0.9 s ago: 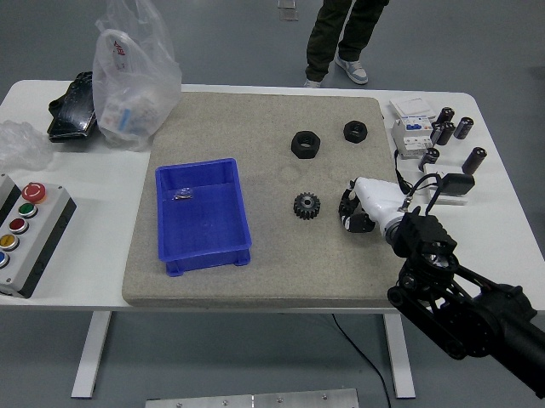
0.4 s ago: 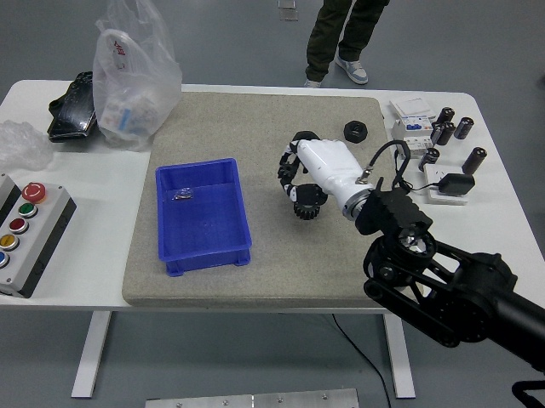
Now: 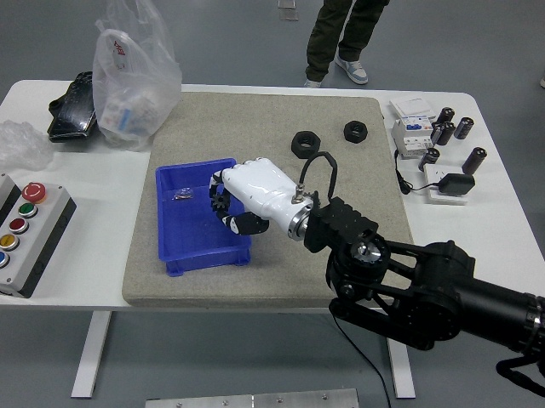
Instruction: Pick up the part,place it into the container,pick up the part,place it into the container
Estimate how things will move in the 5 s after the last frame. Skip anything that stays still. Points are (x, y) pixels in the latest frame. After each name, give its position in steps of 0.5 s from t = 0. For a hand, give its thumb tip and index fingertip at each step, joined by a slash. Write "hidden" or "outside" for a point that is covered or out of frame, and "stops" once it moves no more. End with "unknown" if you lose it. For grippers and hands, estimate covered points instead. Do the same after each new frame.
small black gear: (220, 202) (225, 213) (233, 227) (233, 224) (233, 224) (233, 224) (233, 224) (233, 224) (233, 224) hidden hidden
large black gear: (307, 206) (307, 206) (307, 206) (307, 206) (307, 206) (307, 206) (308, 206) (298, 193) (253, 193) (213, 206) (211, 212)
white and black robot hand: (221, 213)/(213, 191) (227, 225)/(217, 204) (227, 227)/(206, 182) (266, 182)/(257, 127) (301, 213)/(305, 161) (291, 223)/(300, 178) (298, 219)/(302, 190) (290, 206)/(292, 181) (247, 207)/(244, 179) (211, 222)/(202, 191) (209, 228)/(199, 197)

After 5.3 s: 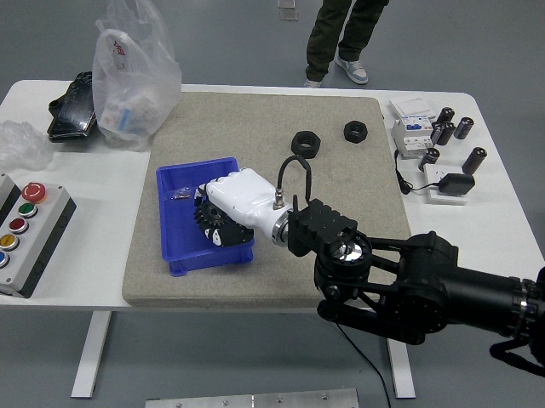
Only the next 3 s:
large black gear: (209, 215) (209, 234) (211, 236) stops
white and black robot hand: (208, 231)/(198, 201) (204, 227)/(195, 191) (250, 170)/(252, 134) (326, 132)/(338, 107) (376, 182)/(360, 147) (409, 167)/(360, 163) (429, 153)/(368, 158)

